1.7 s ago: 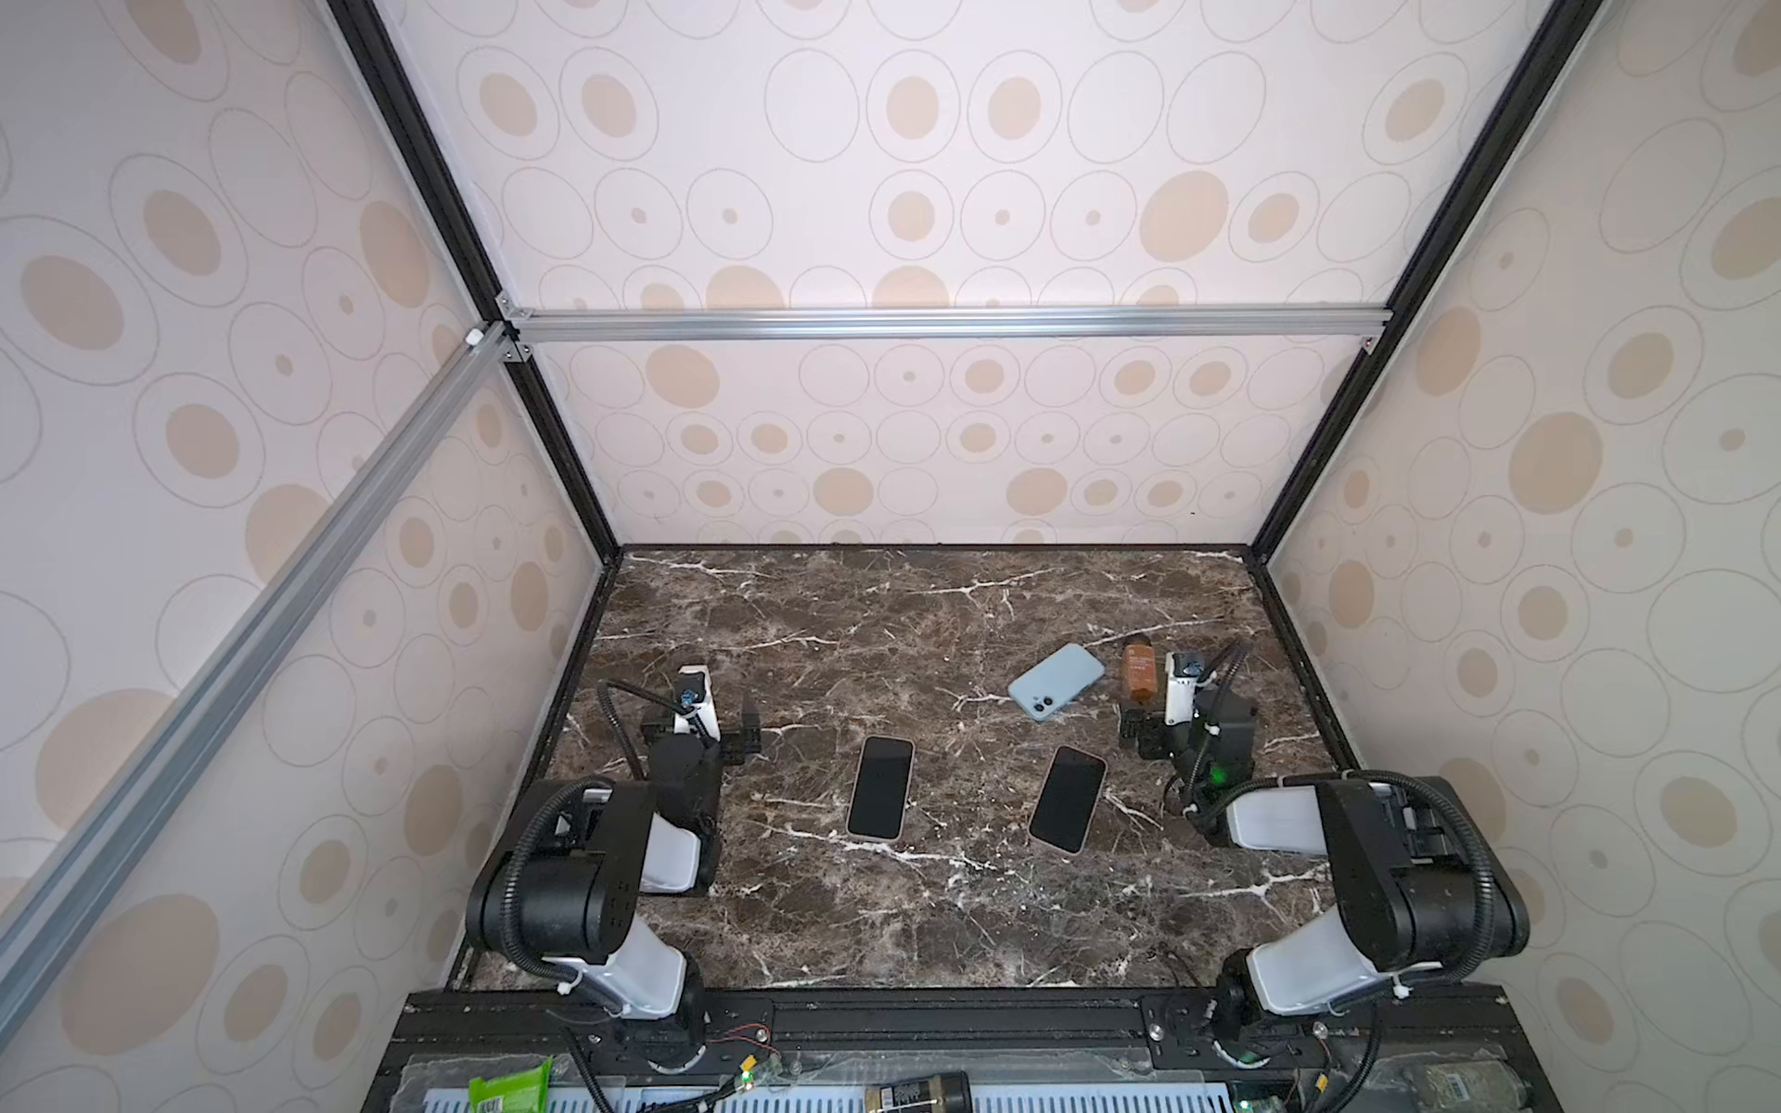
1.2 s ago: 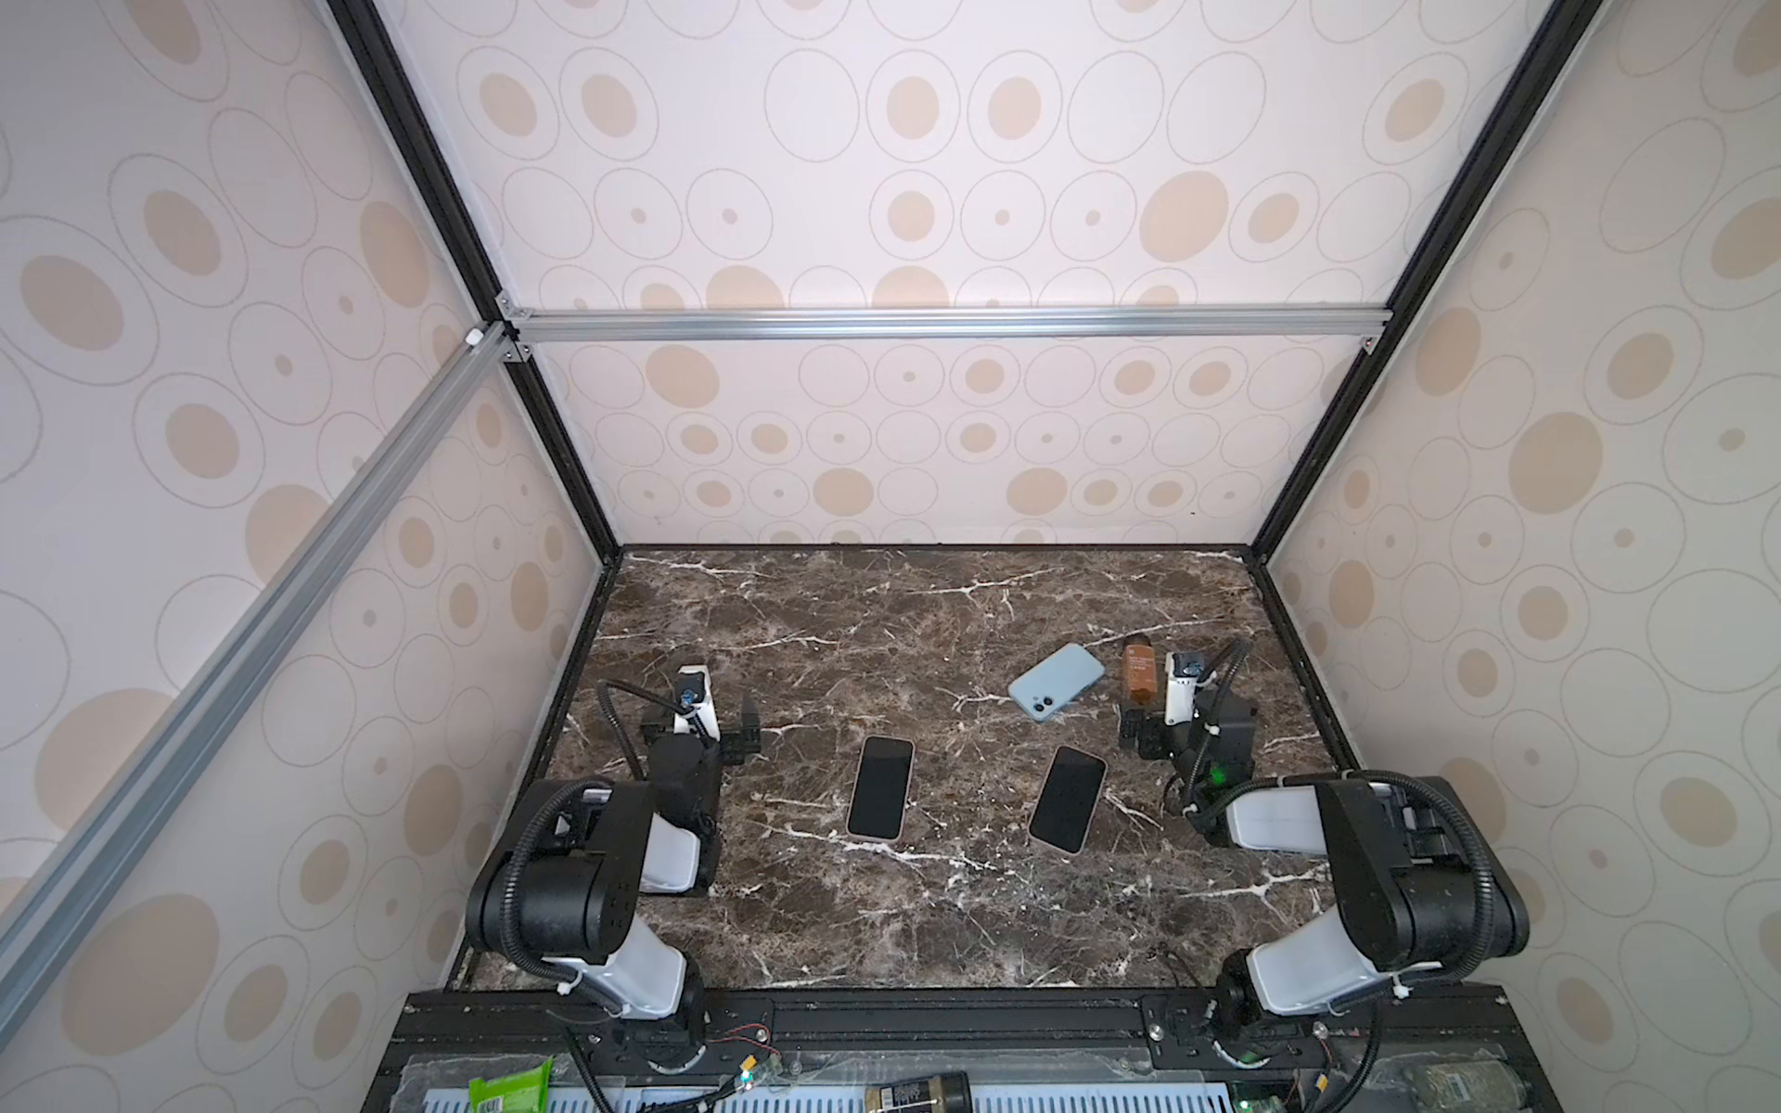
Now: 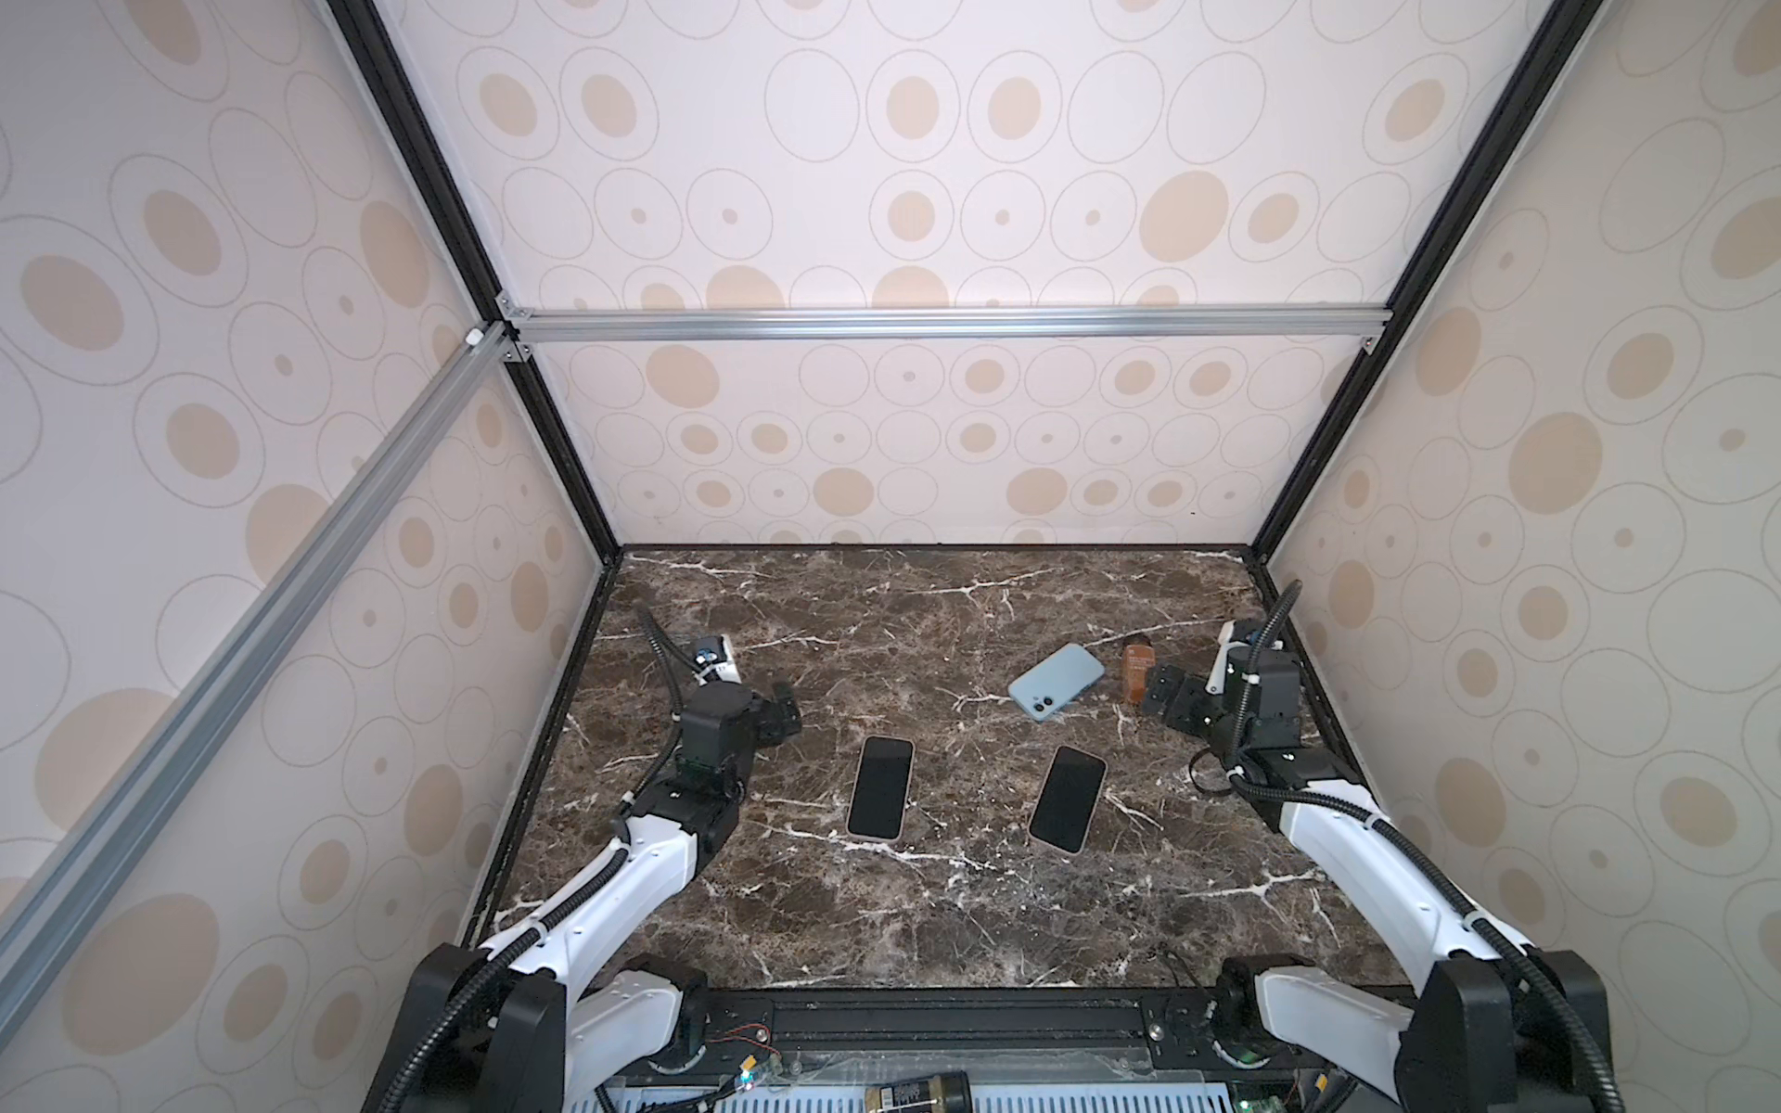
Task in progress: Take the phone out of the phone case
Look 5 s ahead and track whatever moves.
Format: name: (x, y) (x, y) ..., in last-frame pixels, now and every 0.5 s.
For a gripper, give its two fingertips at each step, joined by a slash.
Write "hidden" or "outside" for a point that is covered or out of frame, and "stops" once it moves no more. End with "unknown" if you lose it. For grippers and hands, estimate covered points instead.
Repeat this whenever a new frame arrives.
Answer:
black phone: (1066, 799) (1066, 799) (1066, 799) (1066, 799) (1066, 799) (1066, 799) (1071, 800) (1073, 800) (1071, 797) (1069, 778) (1058, 729)
pink phone case: (1066, 799) (1066, 799) (1066, 799) (1066, 799) (1066, 799) (1066, 799) (1071, 800) (1073, 800) (1071, 797) (1069, 778) (1058, 729)
robot's left gripper: (715, 693)/(787, 677) (885, 725)/(955, 736) (939, 755)/(1000, 767) (950, 768)/(1009, 779) (952, 776)/(1011, 787) (965, 777)/(1025, 788) (1005, 806)/(1061, 816) (1031, 825)/(1065, 826) (1048, 822)/(1064, 822) (1048, 814)/(1055, 815) (1041, 732)/(1050, 736)
robot's right gripper: (1148, 674)/(1214, 698) (1081, 749)/(1145, 777) (1053, 752)/(1118, 779) (1046, 757)/(1112, 783) (1045, 766)/(1109, 789) (1048, 767)/(1100, 788) (1059, 764)/(1102, 793) (1063, 758)/(1099, 792) (1063, 756)/(1095, 793) (1079, 746)/(1126, 793) (1123, 681)/(1180, 702)

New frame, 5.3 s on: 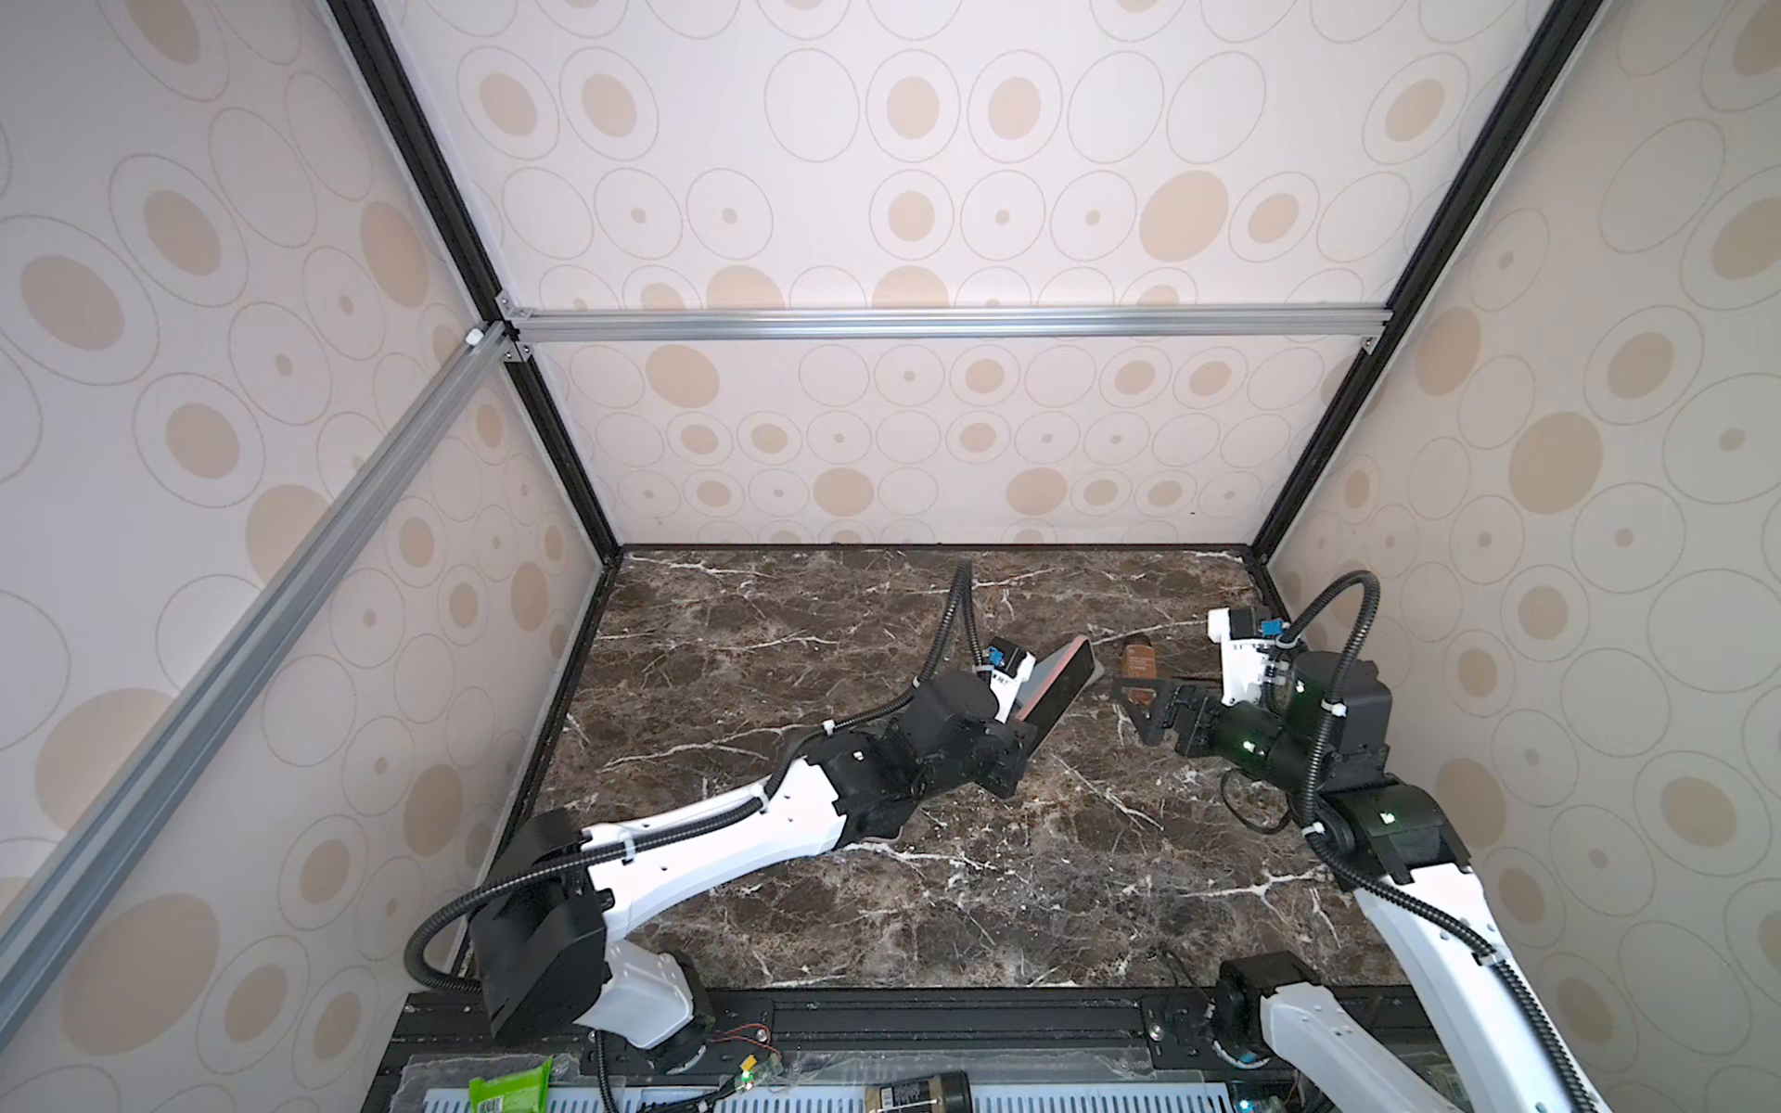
black phone: (1049, 696) (1052, 701) (1043, 746) (1029, 730) (1005, 718) (1002, 715) (999, 718) (999, 721) (1002, 721) (988, 693) (980, 623)
pink phone case: (1049, 696) (1049, 698) (1043, 743) (1027, 727) (1005, 715) (1002, 712) (999, 715) (999, 718) (1002, 718) (988, 690) (980, 623)
robot's left gripper: (1024, 725)/(1032, 730) (1005, 733)/(1012, 742) (988, 759)/(990, 771) (971, 735)/(972, 746) (956, 729)/(957, 739) (953, 724)/(954, 735) (950, 729)/(951, 740) (948, 731)/(948, 742) (945, 730)/(946, 740) (936, 708)/(938, 720) (932, 662)/(935, 669)
robot's right gripper: (1116, 682)/(1169, 682) (1112, 691)/(1144, 655) (1128, 715)/(1119, 661) (1101, 687)/(1092, 649) (1046, 702)/(1035, 668) (1026, 704)/(1019, 676) (1029, 696)/(1022, 675) (1027, 692)/(1021, 677) (1024, 685)/(1019, 676) (1050, 639)/(1042, 618) (1083, 644)/(1096, 610)

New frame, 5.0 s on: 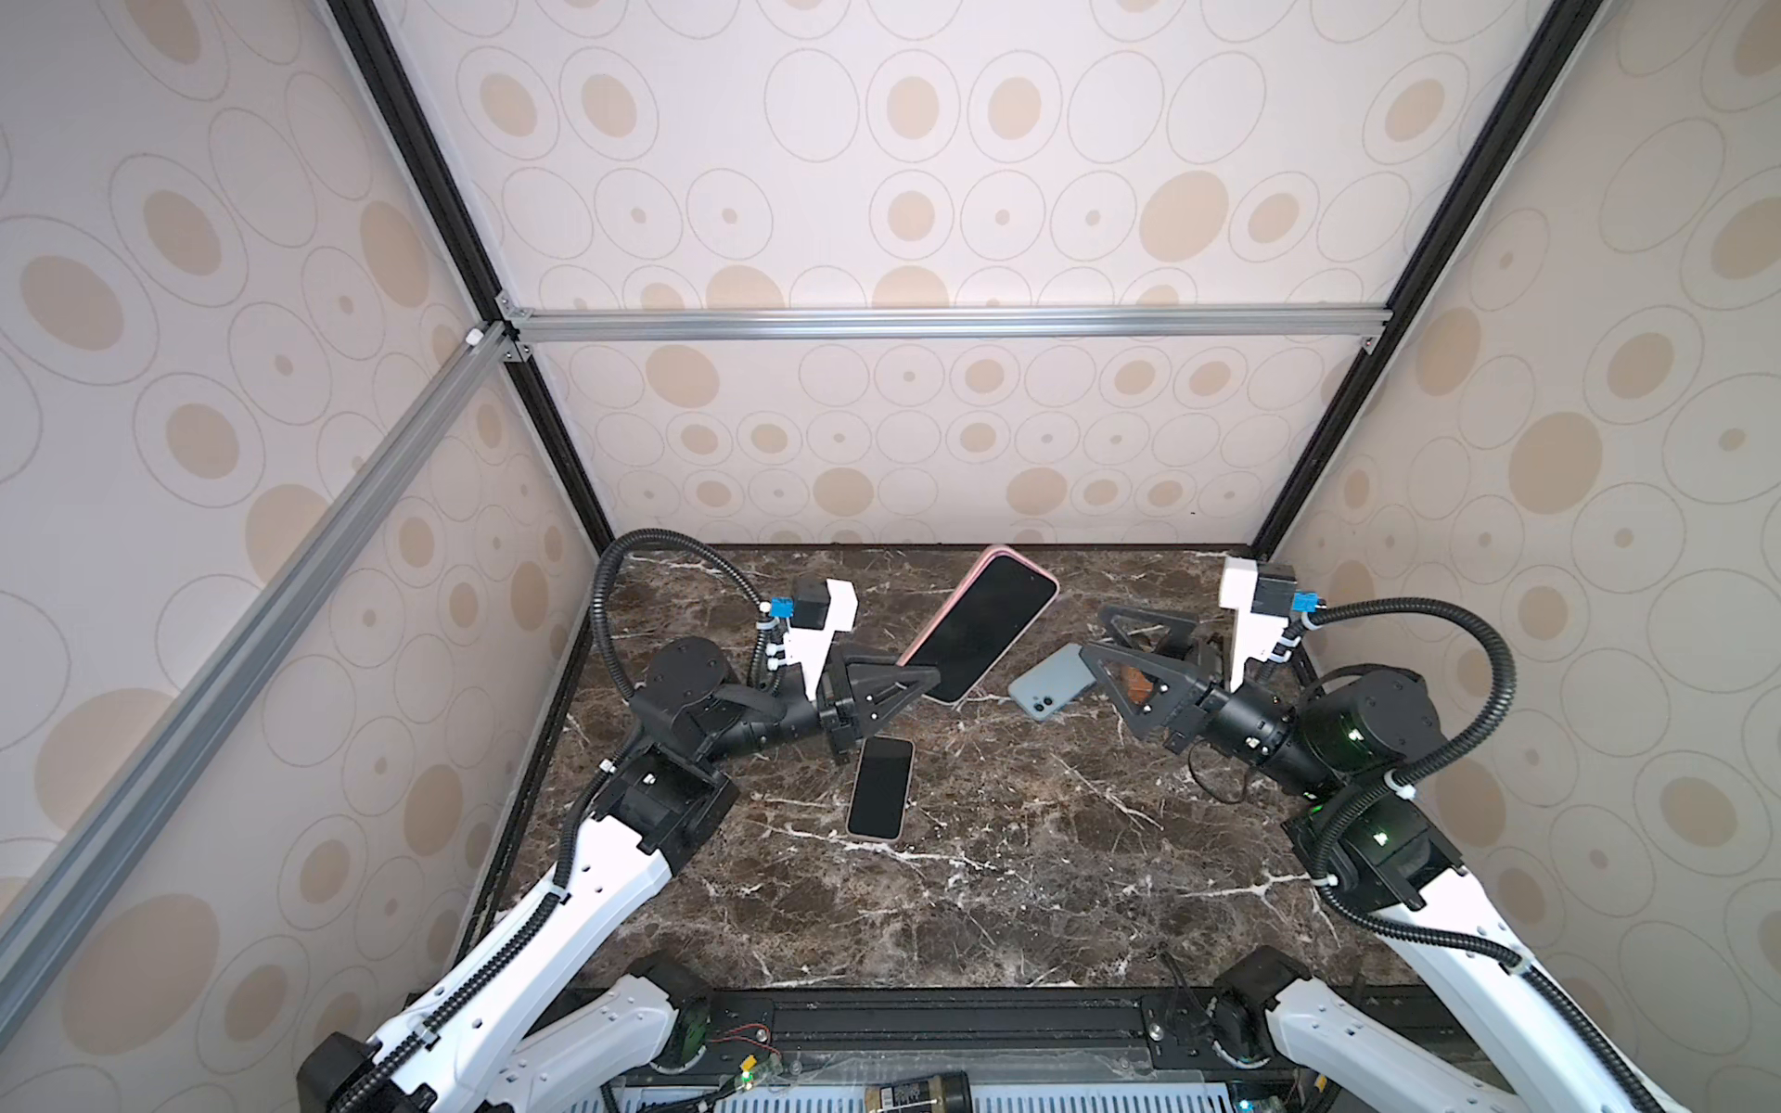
black phone: (980, 623) (956, 595) (959, 596) (973, 605) (986, 609) (1002, 615) (1030, 631) (1039, 645) (1024, 662) stops
pink phone case: (980, 623) (956, 595) (959, 596) (973, 605) (986, 609) (1002, 615) (1030, 629) (1039, 642) (1024, 659) stops
robot's left gripper: (932, 662)/(935, 669) (919, 638)/(920, 644) (926, 649)/(926, 656) (937, 660)/(937, 667) (939, 658)/(939, 665) (918, 586)/(938, 625) (958, 602)/(996, 651) (978, 604)/(1016, 651) (988, 609)/(1017, 646) stops
robot's right gripper: (1083, 644)/(1096, 610) (984, 666)/(989, 626) (963, 687)/(958, 644) (954, 685)/(950, 652) (953, 677)/(951, 665) (989, 677)/(990, 669) (1028, 687)/(1033, 679) (1039, 696)/(1044, 688) (1028, 712)/(1032, 703) stops

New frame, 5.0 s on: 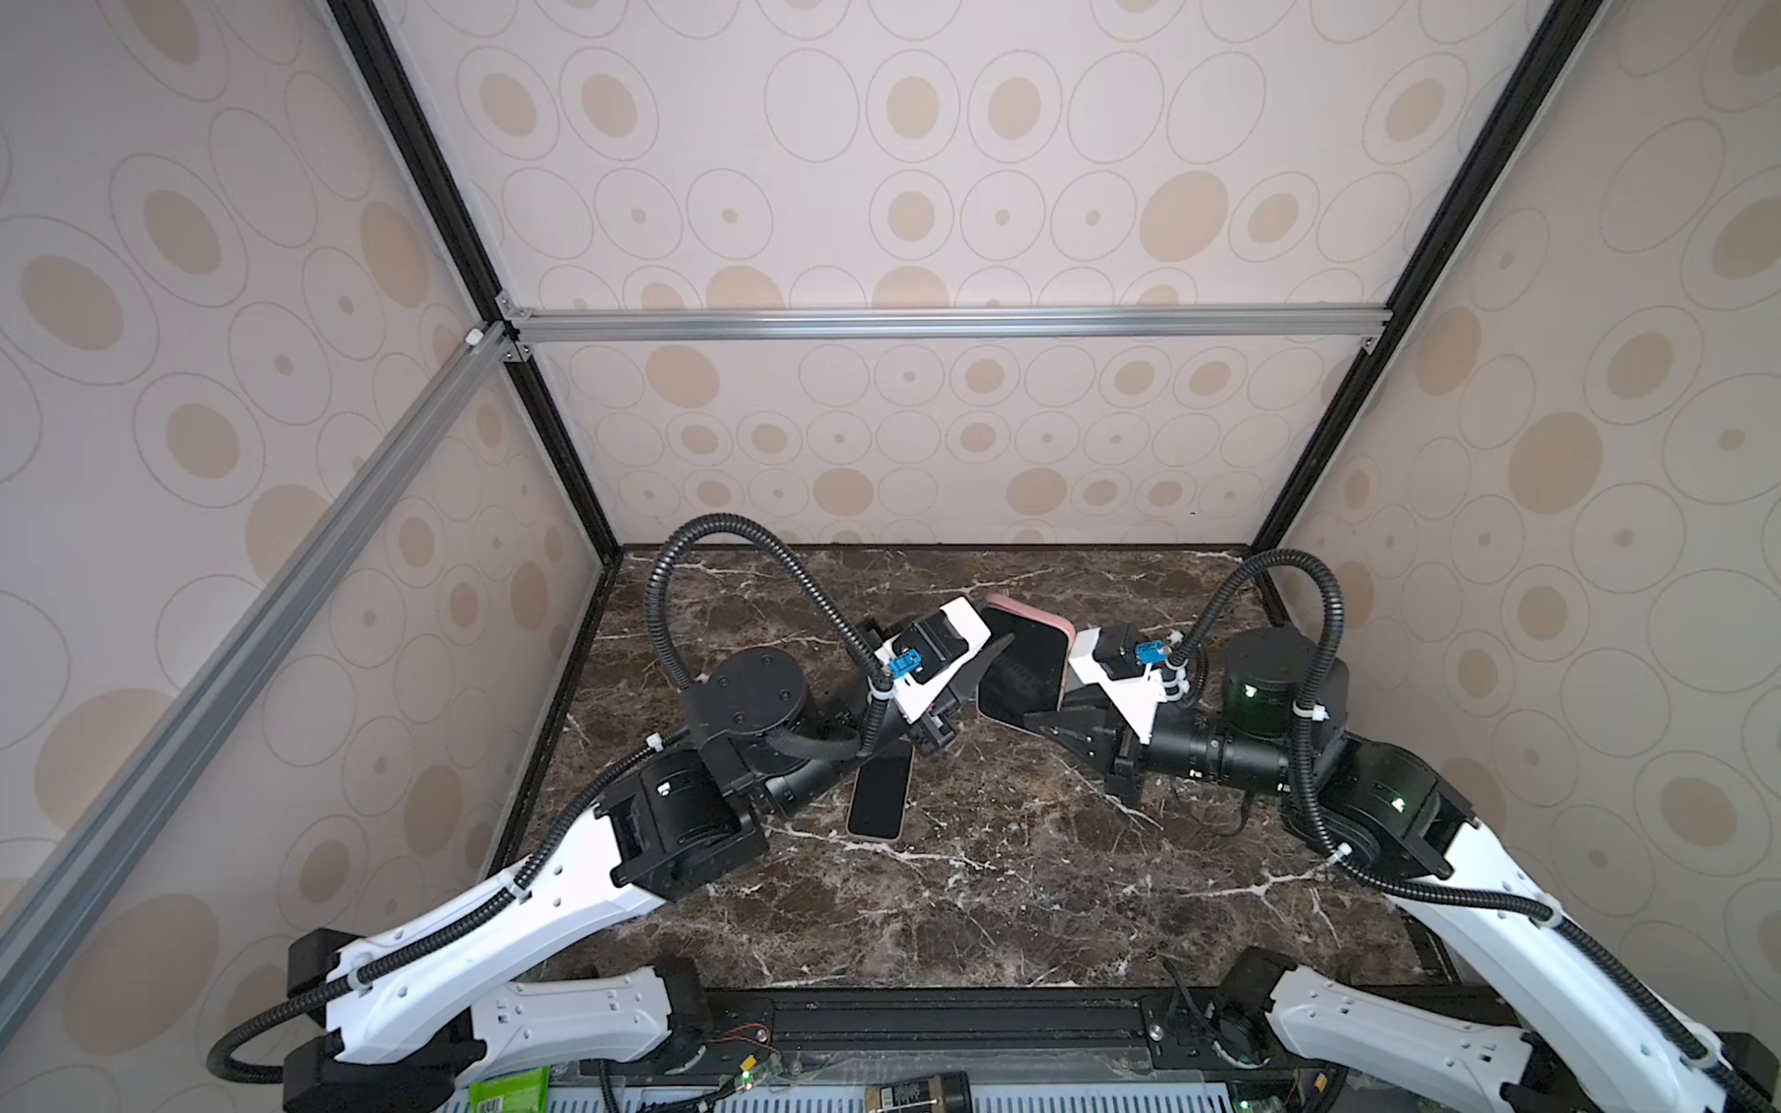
black phone: (1024, 665) (1022, 679) (1021, 688) (1019, 697) (1010, 704) (1007, 723) (1002, 715) (993, 707) (991, 718) (991, 726) (966, 726)
pink phone case: (1024, 662) (1024, 672) (1024, 679) (1023, 686) (1019, 693) (1013, 710) (1005, 704) (996, 696) (993, 704) (993, 712) (971, 715)
robot's left gripper: (996, 612)/(1019, 643) (999, 618)/(1019, 652) (997, 627)/(1012, 662) (997, 633)/(1011, 670) (1004, 646)/(1014, 683) (1001, 675)/(1004, 713) (1001, 701)/(998, 743) (997, 693)/(995, 733) (996, 706)/(995, 717) (991, 707)/(992, 717) (972, 717)/(974, 726)
robot's right gripper: (1025, 719)/(1029, 710) (1028, 735)/(1031, 725) (1027, 740)/(1030, 730) (1029, 750)/(1032, 740) (1025, 754)/(1026, 744) (1023, 766)/(1024, 756) (1011, 758)/(1012, 747) (998, 749)/(999, 738) (999, 755)/(999, 744) (1037, 741)/(1046, 708) (1022, 682)/(1036, 653)

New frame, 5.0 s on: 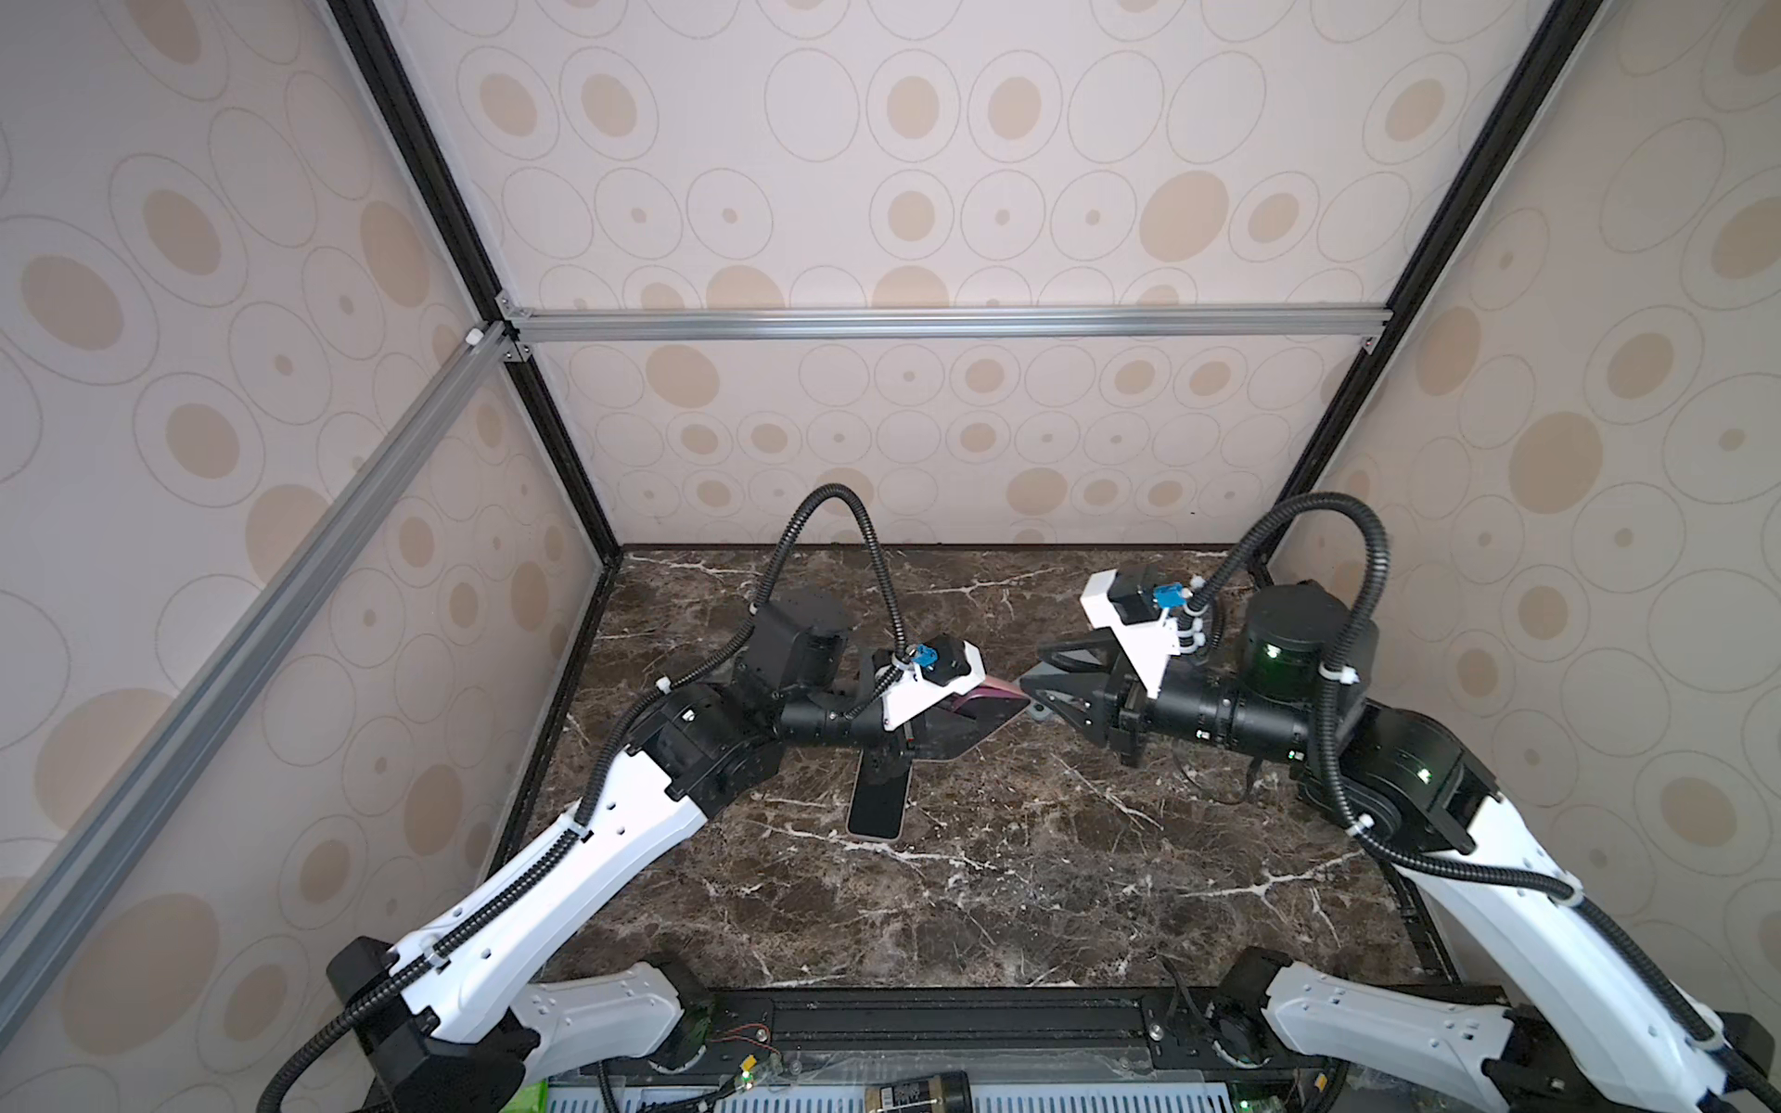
black phone: (966, 726) (971, 735) (972, 739) (974, 751) (966, 751) (966, 746) (966, 748) (966, 751) (975, 767) (987, 786) (998, 803)
pink phone case: (971, 715) (977, 721) (978, 723) (982, 729) (982, 726) (999, 710) (1038, 735) (1077, 760) (1090, 774) (1097, 784) (1101, 793)
robot's left gripper: (972, 717)/(974, 726) (977, 734)/(979, 744) (973, 741)/(975, 751) (975, 748)/(976, 759) (963, 745)/(964, 755) (968, 741)/(971, 751) (978, 747)/(980, 757) (972, 735)/(978, 741) (944, 733)/(951, 736) (971, 753)/(977, 753) (1001, 783)/(1006, 782)
robot's right gripper: (1022, 682)/(1036, 653) (986, 697)/(996, 667) (975, 711)/(983, 681) (987, 722)/(993, 691) (978, 728)/(982, 707) (982, 705)/(986, 697) (1031, 682)/(1035, 677) (1101, 719)/(1108, 718) (1122, 734)/(1130, 734) (1119, 739)/(1126, 739) (1134, 757)/(1141, 758)

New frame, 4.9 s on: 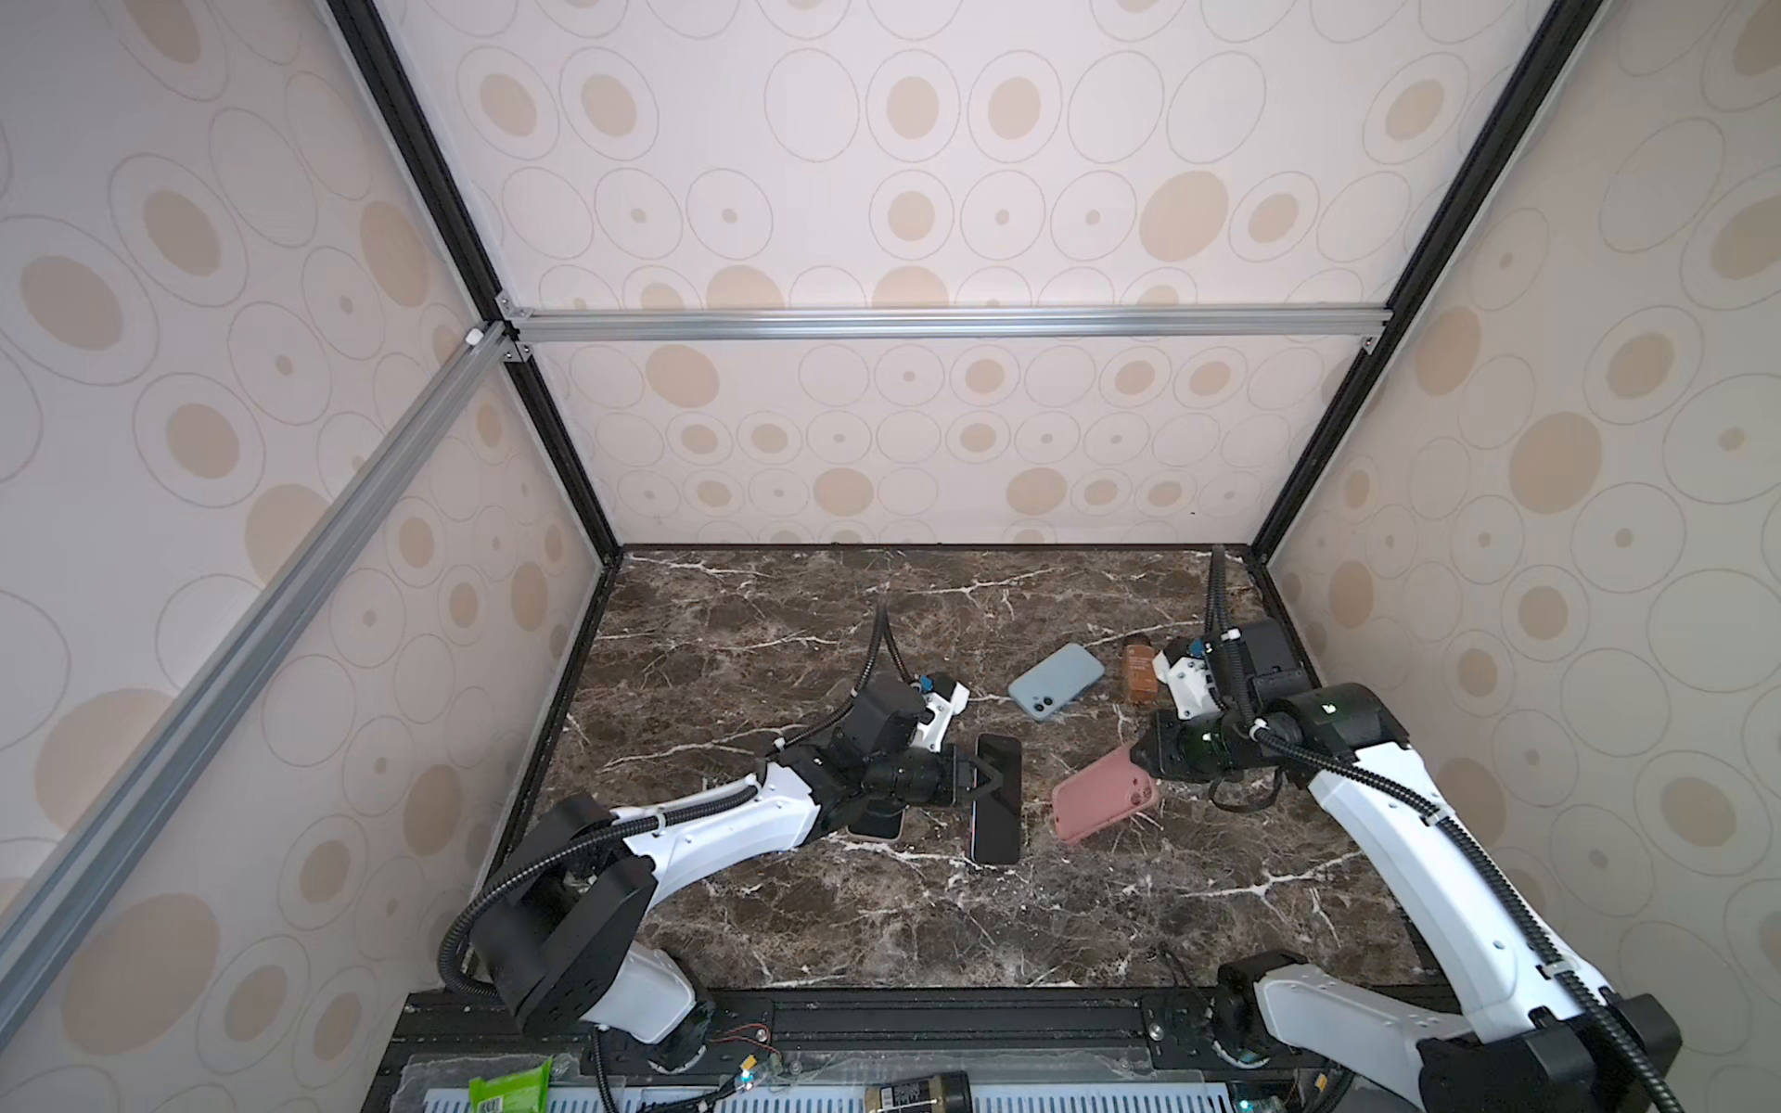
black phone: (996, 801) (1004, 811) (1012, 821) stops
pink phone case: (1102, 793) (1097, 795) (1092, 797) (1088, 799) (1085, 807) (1085, 807) (1089, 758) (1085, 734) (1070, 747) (1055, 760) (1046, 768)
robot's left gripper: (995, 782)/(1000, 781) (1007, 806)/(1012, 804) (1016, 813)/(1021, 811) (1013, 818)/(1018, 815) (1008, 818)/(1023, 810) (989, 815)/(1017, 804) (957, 772)/(989, 768) (969, 657)/(1010, 684) (1011, 715)/(1029, 741) (1024, 739)/(1026, 742) (1016, 716)/(1018, 719)
robot's right gripper: (1134, 757)/(1141, 757) (1134, 765)/(1141, 766) (1120, 761)/(1127, 761) (1113, 763)/(1119, 763) (1108, 769)/(1114, 769) (1114, 770)/(1121, 770) (1133, 740)/(1140, 740) (1108, 694)/(1114, 693) (1083, 714)/(1086, 712) (1084, 720)/(1087, 718) (1097, 699)/(1124, 691)

